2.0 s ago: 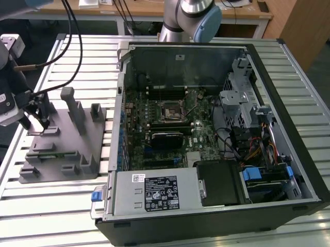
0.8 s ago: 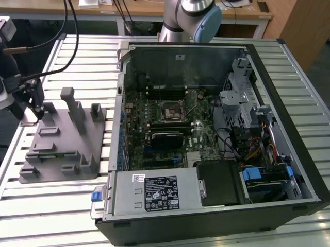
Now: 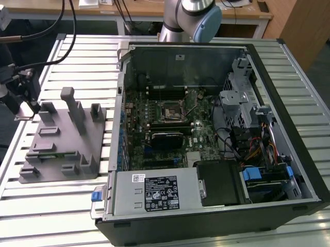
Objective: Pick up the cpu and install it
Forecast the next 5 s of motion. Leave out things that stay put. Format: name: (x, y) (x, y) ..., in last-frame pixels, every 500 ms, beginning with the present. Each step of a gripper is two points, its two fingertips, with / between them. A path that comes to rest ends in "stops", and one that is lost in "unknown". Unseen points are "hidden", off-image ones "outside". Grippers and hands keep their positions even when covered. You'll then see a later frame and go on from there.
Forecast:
silver square CPU chip: (25, 110) (21, 105) (18, 101) (14, 96) (11, 91) (7, 85) (3, 79) (3, 77) (6, 76) (10, 76) (15, 76)
black two-finger gripper: (16, 113)/(37, 112) (13, 108)/(33, 107) (9, 103)/(30, 102) (5, 98)/(27, 97) (1, 93)/(24, 91) (0, 88)/(20, 85) (0, 82)/(17, 80) (0, 80)/(16, 78) (2, 79)/(18, 77) (5, 79)/(24, 77) (9, 78)/(29, 77)

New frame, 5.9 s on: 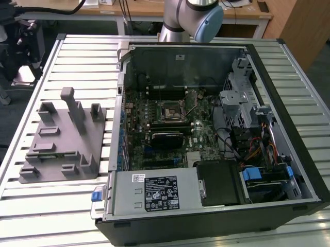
silver square CPU chip: (24, 75) (29, 75) (34, 75) (37, 75) (40, 75) (43, 75) (50, 74) (57, 74) (63, 74) (70, 73) (76, 73)
black two-finger gripper: (14, 78)/(38, 77) (19, 78)/(42, 77) (24, 78)/(47, 77) (27, 78)/(50, 77) (30, 77)/(52, 77) (34, 77)/(56, 77) (40, 77)/(62, 76) (47, 77)/(69, 76) (54, 76)/(75, 76) (60, 76)/(81, 75) (66, 75)/(87, 75)

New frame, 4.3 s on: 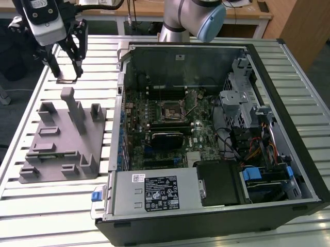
silver square CPU chip: (68, 74) (74, 73) (80, 73) (86, 72) (93, 72) (99, 72) (106, 71) (113, 71) (119, 70) (127, 69) (133, 68)
black two-finger gripper: (58, 76)/(79, 76) (64, 76)/(85, 75) (70, 75)/(91, 75) (76, 75)/(97, 74) (83, 74)/(104, 74) (89, 74)/(110, 74) (96, 74)/(117, 73) (102, 73)/(123, 73) (109, 73)/(130, 72) (116, 72)/(137, 71) (123, 71)/(144, 70)

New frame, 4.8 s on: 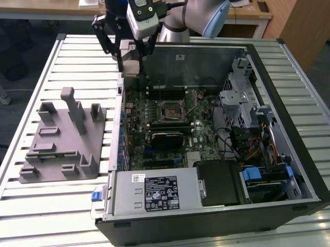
silver square CPU chip: (131, 68) (137, 68) (143, 67) (149, 66) (156, 65) (160, 65) (166, 64) (174, 64) stops
black two-finger gripper: (121, 71)/(141, 70) (127, 70)/(147, 70) (133, 70)/(153, 69) (139, 69)/(159, 68) (146, 68)/(166, 68) (151, 68)/(170, 67) (157, 67)/(176, 67) (164, 66)/(183, 66) stops

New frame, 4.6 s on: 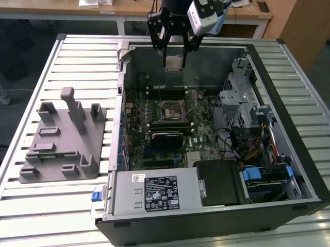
black two-finger gripper: (164, 66)/(183, 67) (164, 65)/(183, 68) (164, 65)/(183, 68) (164, 64)/(183, 69) (165, 64)/(183, 70) (165, 63)/(183, 70) (165, 63)/(183, 71) (166, 62)/(182, 72) stops

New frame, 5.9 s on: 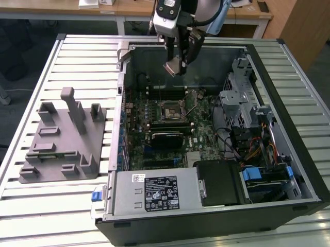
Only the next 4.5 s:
black two-finger gripper: (169, 61)/(180, 74) (170, 61)/(180, 74) (171, 61)/(180, 75) (172, 60)/(179, 76) (173, 60)/(179, 76) (173, 60)/(179, 76) (174, 60)/(178, 76) stops

